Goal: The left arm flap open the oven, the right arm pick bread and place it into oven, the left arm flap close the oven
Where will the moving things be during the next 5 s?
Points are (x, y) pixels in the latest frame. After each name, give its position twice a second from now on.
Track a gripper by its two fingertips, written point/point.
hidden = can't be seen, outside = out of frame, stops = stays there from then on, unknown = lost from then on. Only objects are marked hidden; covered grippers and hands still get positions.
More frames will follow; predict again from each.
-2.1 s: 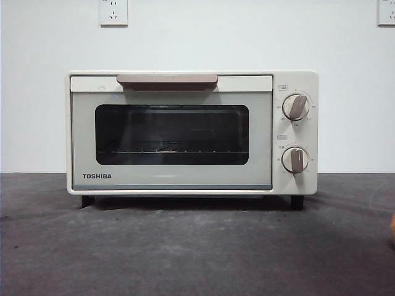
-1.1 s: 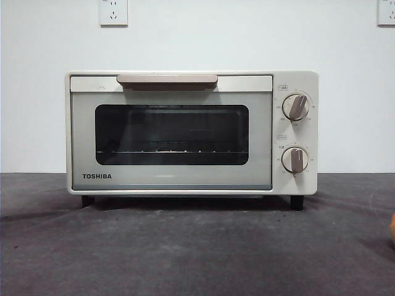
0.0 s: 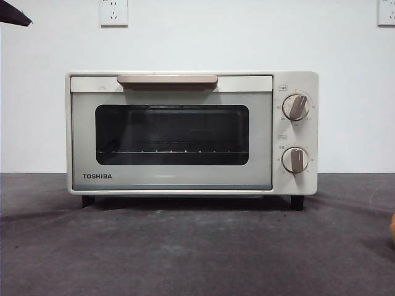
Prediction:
golden bread roll: (394, 229) (394, 229) (394, 230) (394, 227) (393, 209) (393, 110) (393, 7) hidden hidden hidden hidden
left gripper: (28, 25)/(31, 22) (30, 24)/(34, 21) (33, 21)/(37, 17) (32, 12)/(36, 7) (34, 11)/(38, 6) (43, 2)/(46, 0) (96, 10)/(101, 7) (143, 45)/(150, 40) (156, 69)/(162, 65) (152, 76)/(159, 73) (149, 79)/(155, 75)

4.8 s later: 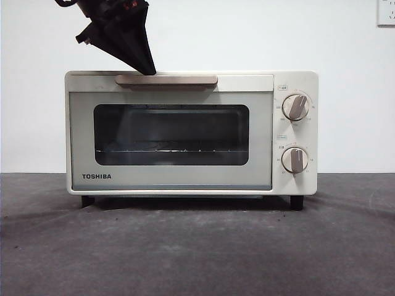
oven door with window and brown handle: (172, 132) (169, 131) (168, 134) (165, 145) (162, 170) (159, 186) (162, 204) (162, 207) stops
golden bread roll: hidden hidden hidden hidden hidden hidden hidden (368, 6) (237, 64) (195, 99) (194, 122)
left gripper: (149, 77)/(156, 73) (148, 83)/(155, 79) (148, 96)/(154, 92) (137, 126)/(143, 120) (123, 183)/(131, 176) (120, 205)/(128, 198) (117, 191)/(124, 185) (67, 40)/(74, 36) outside outside outside
right gripper: outside outside outside outside outside outside outside outside (199, 58)/(226, 71) (189, 83)/(213, 95) (189, 107)/(214, 121)

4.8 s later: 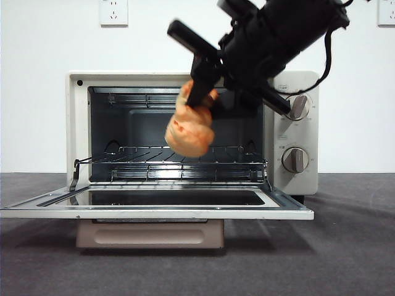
oven door with window and brown handle: (162, 207) (162, 207) (162, 207) (162, 207) (162, 207) (162, 207) (162, 207) (163, 194) (165, 165) (171, 131) (173, 133)
golden bread roll: (191, 120) (200, 125) (208, 130) (206, 142) (206, 142) (206, 142) (206, 142) (207, 139) (208, 134) (207, 132) (206, 137)
left gripper: outside outside outside outside outside (33, 75)/(41, 70) outside outside (34, 200)/(41, 194) (80, 115)/(81, 111) (82, 51)/(83, 47)
right gripper: (188, 105)/(210, 117) (190, 109)/(221, 127) (191, 112)/(231, 136) (210, 66)/(240, 95) (251, 0)/(257, 30) outside outside outside outside outside outside

